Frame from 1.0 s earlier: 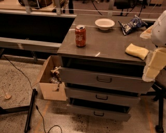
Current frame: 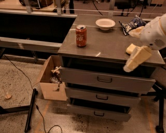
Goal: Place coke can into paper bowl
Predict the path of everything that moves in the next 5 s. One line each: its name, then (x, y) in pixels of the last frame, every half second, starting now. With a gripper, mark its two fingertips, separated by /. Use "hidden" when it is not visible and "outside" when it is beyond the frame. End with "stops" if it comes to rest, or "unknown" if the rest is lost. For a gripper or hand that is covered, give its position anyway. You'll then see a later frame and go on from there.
robot gripper: (126, 70)/(129, 33) (113, 64)/(123, 34) (103, 56)/(119, 33) (99, 51)/(118, 31) (93, 48)/(116, 30) (85, 44)/(110, 29) (77, 37)/(103, 26) (73, 39)/(97, 27) (72, 42)/(95, 30) (75, 39)/(90, 32) (76, 36)/(85, 31)

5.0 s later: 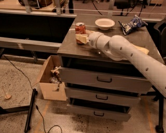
red coke can: (81, 33) (82, 31) (92, 26) (103, 22) (112, 18) (113, 13) (113, 10) (109, 11) (106, 14) (105, 17) (106, 19)
robot gripper: (76, 36)/(85, 31) (78, 34)/(87, 29) (87, 29)/(97, 25) (98, 24)/(108, 21) (106, 21)/(116, 17) (108, 16)/(118, 12) (108, 13)/(118, 9) (104, 14)/(114, 10) (101, 16)/(111, 12) (101, 20)/(110, 16) (101, 22)/(110, 18)

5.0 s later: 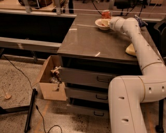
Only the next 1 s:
robot gripper: (101, 22)/(110, 18) (99, 22)/(114, 16) (102, 21)/(119, 14)

